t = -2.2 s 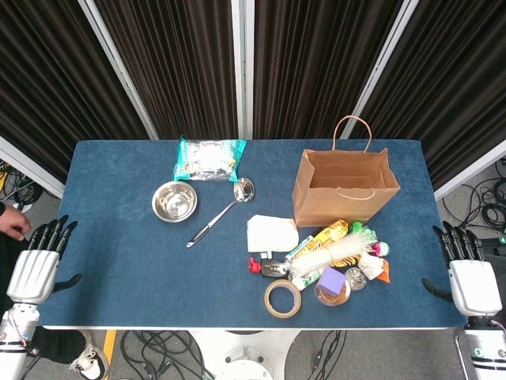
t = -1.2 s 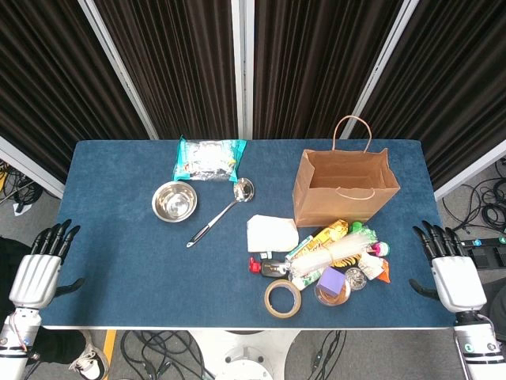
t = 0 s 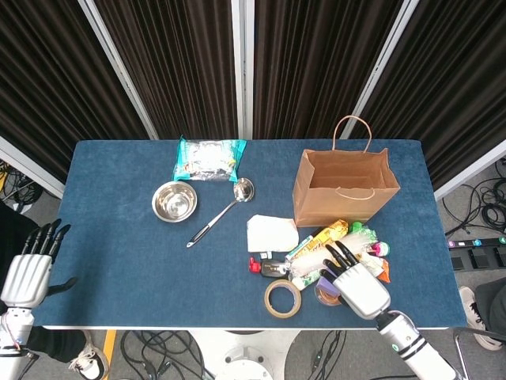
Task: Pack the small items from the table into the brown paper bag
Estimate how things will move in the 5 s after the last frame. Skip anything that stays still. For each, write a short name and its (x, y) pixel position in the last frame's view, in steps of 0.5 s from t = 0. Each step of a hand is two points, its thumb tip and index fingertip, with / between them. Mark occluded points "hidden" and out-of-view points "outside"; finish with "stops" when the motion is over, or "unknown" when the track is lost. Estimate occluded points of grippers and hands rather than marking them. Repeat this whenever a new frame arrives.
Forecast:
purple cube: (331, 281) (330, 281) (331, 279) (334, 268) (346, 222) (366, 163) (355, 161) hidden hidden hidden hidden
left robot hand: (76, 279)/(69, 226) (74, 279)/(68, 226) (76, 279)/(71, 227) (78, 279)/(71, 227) (78, 278)/(72, 225) (79, 276)/(73, 224) (79, 275)/(75, 222) (80, 275)/(76, 222) (84, 274)/(80, 221) stops
right robot hand: (337, 297)/(321, 272) (334, 294)/(318, 270) (335, 293)/(321, 268) (337, 282)/(325, 257) (351, 240)/(341, 211) (368, 184)/(366, 147) (357, 178)/(356, 143) (359, 182)/(364, 132) (366, 196)/(372, 145) (351, 278)/(336, 241) (336, 272)/(326, 237)

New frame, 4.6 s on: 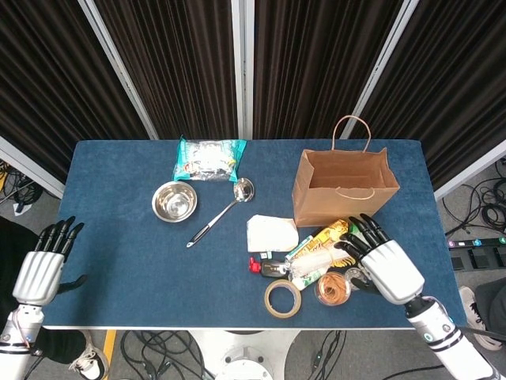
clear plastic pack of straws: (330, 253) (330, 253) (330, 253) (331, 253) (328, 253) (301, 250) (281, 226) (313, 179) (342, 166) (337, 169) (327, 172)
left robot hand: (87, 276)/(83, 224) (83, 278)/(78, 226) (81, 279)/(76, 227) (79, 280)/(75, 227) (79, 278)/(74, 226) (79, 276)/(73, 224) (78, 275)/(71, 222) (80, 275)/(74, 222) (83, 276)/(79, 224) stops
right robot hand: (353, 280)/(335, 245) (332, 270)/(324, 234) (330, 270)/(318, 237) (328, 271)/(316, 243) (324, 269)/(315, 248) (302, 269)/(291, 249) (282, 250)/(272, 227) (313, 203)/(309, 176) (339, 182)/(346, 156) (332, 183)/(344, 154) (319, 184)/(335, 130)

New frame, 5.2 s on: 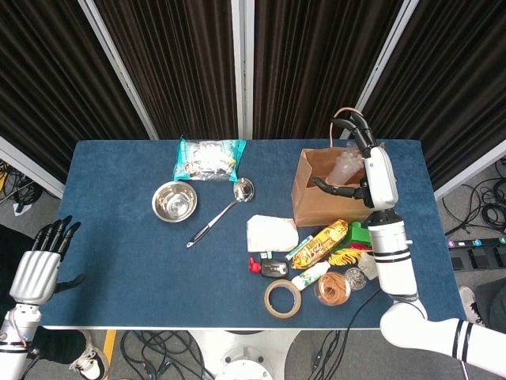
clear plastic pack of straws: (345, 169) (364, 177) stops
clear jar of rubber bands: (333, 289) (333, 289) (333, 289) (333, 289) (333, 289) (333, 289) (333, 289) (334, 290) (332, 287) (315, 270) (296, 199)
left robot hand: (84, 275)/(80, 223) (83, 278)/(78, 225) (87, 278)/(81, 226) (89, 281)/(85, 229) (84, 283)/(79, 230) (82, 285)/(78, 232) (82, 285)/(77, 232) (81, 286)/(75, 233) (79, 287)/(74, 234) (81, 284)/(74, 231) (85, 285)/(81, 232)
right robot hand: (314, 179)/(333, 120) (272, 249)/(260, 198) (315, 275)/(289, 240) (348, 282)/(338, 249) (345, 299)/(327, 266) (345, 299)/(329, 267) (344, 299)/(325, 268) (343, 303)/(323, 272) (342, 302)/(323, 269) (327, 290)/(308, 253) (309, 228)/(293, 179)

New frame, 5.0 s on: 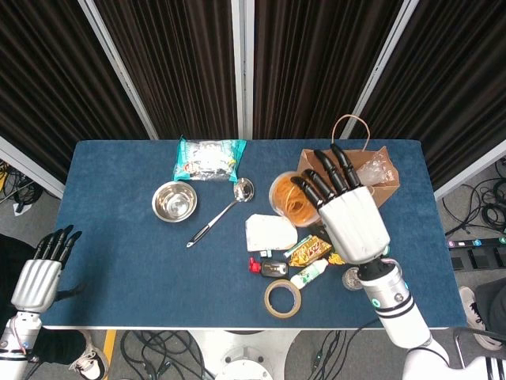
clear jar of rubber bands: (296, 199) (341, 159) (341, 170) (325, 185) (322, 187) hidden (320, 187) stops
left robot hand: (85, 285)/(81, 232) (88, 287)/(85, 234) (87, 287)/(85, 234) (87, 287)/(84, 233) (87, 287)/(84, 232) (89, 287)/(87, 234) (89, 290)/(89, 236) (90, 292)/(91, 238) (86, 294)/(88, 238) (85, 294)/(86, 240) (85, 294)/(84, 241)
right robot hand: (309, 228)/(293, 179) (345, 185)/(345, 137) (346, 189)/(349, 143) (344, 186)/(347, 128) (329, 191)/(331, 132) (302, 256)/(281, 212) (319, 287)/(291, 254) (305, 288)/(285, 273) (289, 297)/(270, 286) (282, 301)/(259, 289) (279, 302)/(257, 292)

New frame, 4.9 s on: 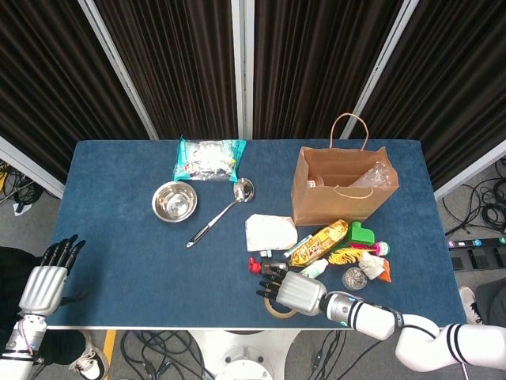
roll of yellowish packing tape: (282, 298) (282, 298) (272, 292) (247, 222) (329, 139) (359, 151) (347, 158) (328, 175) stops
left robot hand: (85, 294)/(85, 241) (84, 294)/(82, 241) (84, 295)/(82, 242) (90, 295)/(90, 243) (95, 293)/(94, 241) (96, 294)/(97, 242) (95, 291)/(96, 240) (96, 290)/(96, 237) (95, 291)/(96, 237) (96, 291)/(97, 239) (99, 294)/(99, 241)
right robot hand: (279, 302)/(257, 292) (277, 302)/(256, 292) (269, 296)/(251, 286) (245, 234)/(227, 211) (334, 170)/(322, 116) (360, 179)/(363, 127) (353, 183)/(358, 137) (346, 179)/(349, 127) (300, 236)/(283, 194) (356, 265)/(339, 229) (385, 286)/(376, 243)

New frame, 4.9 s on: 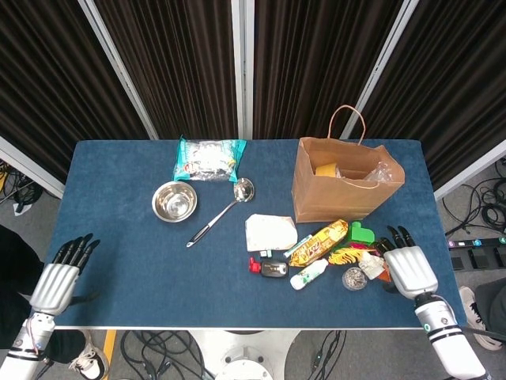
roll of yellowish packing tape: (328, 174) (328, 174) (328, 174) (328, 174) (328, 174) (328, 174) (328, 174) (328, 174) (328, 174) (331, 178) (336, 186)
white and orange packet: (375, 268) (375, 268) (375, 268) (375, 268) (376, 267) (367, 251) (355, 193) (362, 155) (372, 158) (357, 171) hidden
right robot hand: (384, 286)/(375, 243) (386, 288)/(382, 245) (380, 284)/(379, 246) (374, 280)/(374, 248) (377, 278)/(379, 252) (372, 266)/(370, 237) (359, 217)/(361, 190) (364, 182)/(369, 154) (375, 176)/(381, 146) (360, 178)/(370, 140) (349, 186)/(366, 142)

